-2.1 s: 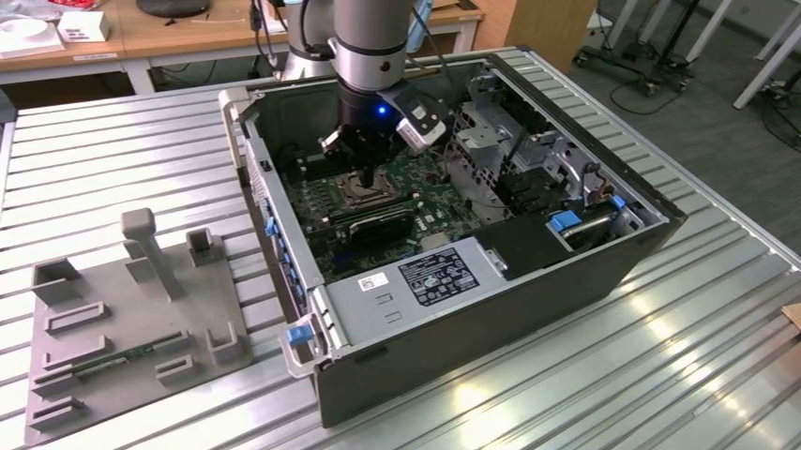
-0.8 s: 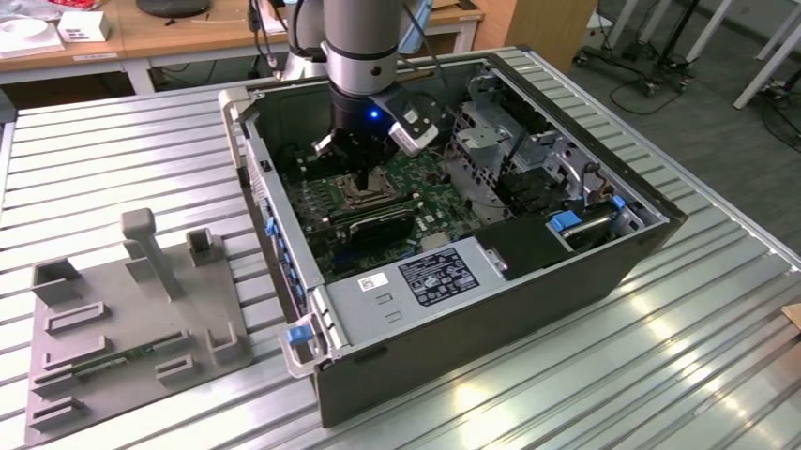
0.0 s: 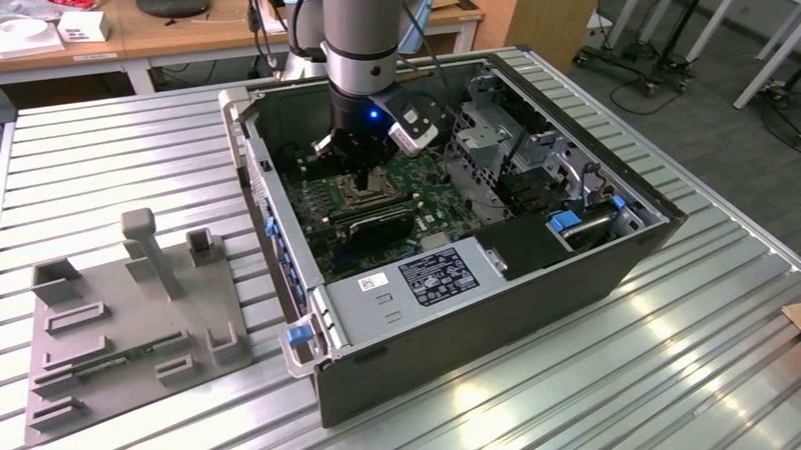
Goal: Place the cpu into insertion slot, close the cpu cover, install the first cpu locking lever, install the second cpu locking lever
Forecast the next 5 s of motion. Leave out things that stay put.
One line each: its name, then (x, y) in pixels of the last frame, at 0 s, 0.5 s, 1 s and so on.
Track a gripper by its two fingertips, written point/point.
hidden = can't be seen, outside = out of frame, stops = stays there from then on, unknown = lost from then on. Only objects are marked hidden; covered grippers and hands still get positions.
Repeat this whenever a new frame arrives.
gripper: (363, 189)/(362, 189) (363, 189)/(362, 189) (362, 192)/(362, 192) (361, 197)/(361, 197) (360, 200)/(360, 200) (359, 203)/(358, 203) stops

